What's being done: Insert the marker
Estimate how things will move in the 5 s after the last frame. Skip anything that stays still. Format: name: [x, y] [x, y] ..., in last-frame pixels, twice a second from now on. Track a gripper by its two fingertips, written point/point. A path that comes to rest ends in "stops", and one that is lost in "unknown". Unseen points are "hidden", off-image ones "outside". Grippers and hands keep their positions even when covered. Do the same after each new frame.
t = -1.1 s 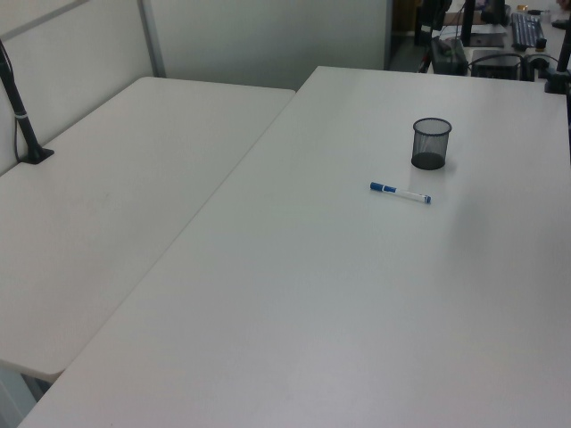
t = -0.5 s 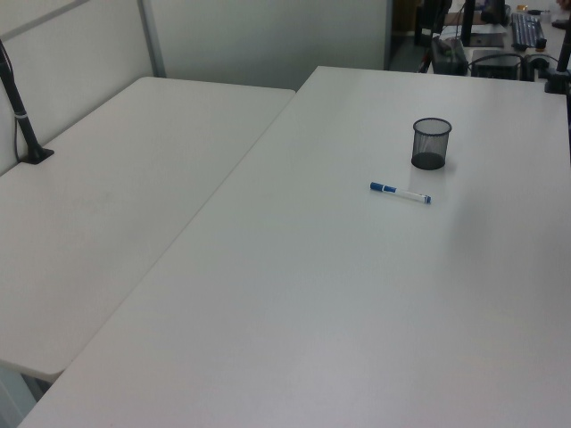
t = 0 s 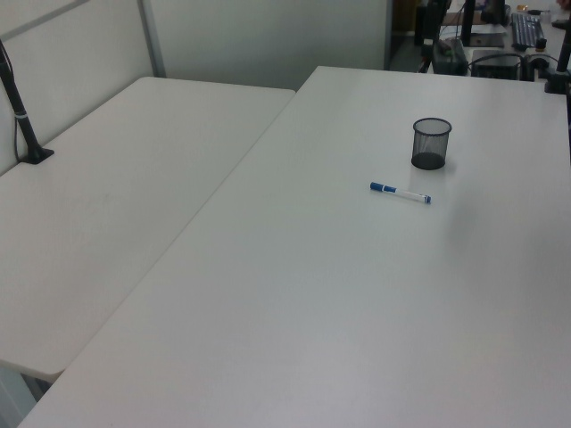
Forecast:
blue and white marker: [401, 193] [401, 193] [401, 193] [400, 192] [399, 181] [403, 128] [422, 91] [422, 95] [417, 109] [422, 130] [426, 139]
gripper: [432, 43]/[426, 57] [403, 79]/[397, 95] [390, 137]/[378, 158] [387, 176]/[375, 195] [376, 182]/[372, 186] [376, 122]/[371, 125] [400, 76]/[396, 80] [400, 77]/[397, 80] [396, 90]/[393, 94] [397, 101]/[393, 106] [411, 64]/[393, 79]

